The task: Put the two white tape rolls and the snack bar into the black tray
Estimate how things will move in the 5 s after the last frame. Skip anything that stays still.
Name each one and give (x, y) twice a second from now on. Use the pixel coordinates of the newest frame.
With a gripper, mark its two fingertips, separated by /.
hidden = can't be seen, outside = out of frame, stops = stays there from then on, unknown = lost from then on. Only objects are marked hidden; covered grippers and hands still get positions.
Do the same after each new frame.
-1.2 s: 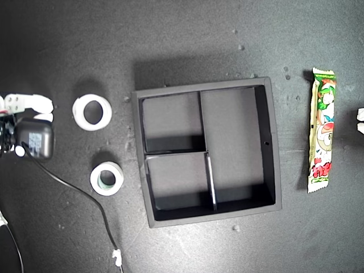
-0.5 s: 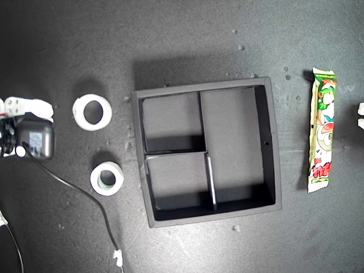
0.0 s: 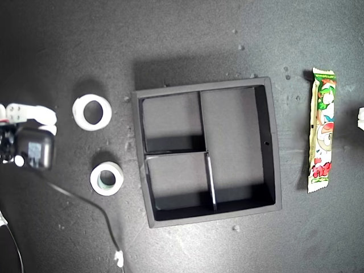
white tape roll: (92, 112) (92, 112) (92, 112) (92, 112) (92, 112) (92, 112) (89, 107) (90, 102) (115, 107) (151, 116) (177, 125)
snack bar in colourful wrapper: (322, 130) (322, 130) (322, 130) (322, 130) (322, 130) (322, 130) (322, 130) (323, 134) (300, 150) (261, 174) (230, 181)
left gripper: (56, 119)/(56, 130) (65, 121)/(62, 136) (74, 122)/(68, 143) (95, 103)/(77, 137) (99, 108)/(81, 138) (98, 110)/(82, 137) (94, 108)/(83, 128) (95, 107)/(87, 123) (120, 111)/(112, 128) (159, 118)/(151, 135) (189, 122)/(178, 143)
right gripper: (359, 113)/(358, 123) (356, 105)/(354, 117) (353, 97)/(351, 111) (329, 109)/(335, 126) (321, 120)/(332, 134) (322, 127)/(340, 140) (313, 126)/(337, 141) (307, 128)/(331, 142) (284, 147)/(307, 158) (244, 174)/(269, 183) (213, 188)/(246, 199)

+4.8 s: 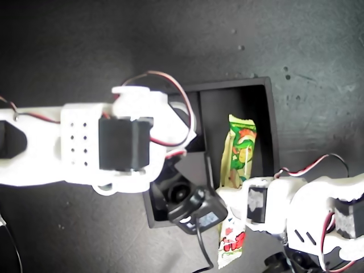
white tape roll: (175, 122) (180, 132) stops
white tape roll: (107, 179) hidden (107, 179) (107, 179) (107, 179) (107, 177) (113, 176) (143, 187) (179, 188) (177, 191) (174, 194)
snack bar in colourful wrapper: (235, 191) (222, 163) (226, 158) stops
left gripper: (184, 123)/(176, 140) (198, 119)/(181, 151) (120, 171)/(95, 202) (112, 179)/(91, 205) (113, 181)/(97, 201) (112, 180)/(101, 195) (117, 177)/(109, 190) (147, 188)/(138, 201) (173, 182)/(165, 195) (131, 160)/(125, 173) (89, 139)/(86, 151)
right gripper: (217, 192)/(243, 200) (206, 180)/(250, 197) (331, 112)/(341, 124) (354, 114)/(355, 124) (354, 121)/(354, 131) (350, 125)/(350, 135) (342, 132)/(342, 142) (334, 137)/(334, 147) (335, 137)/(335, 148) (342, 130)/(343, 144) (349, 123)/(350, 139)

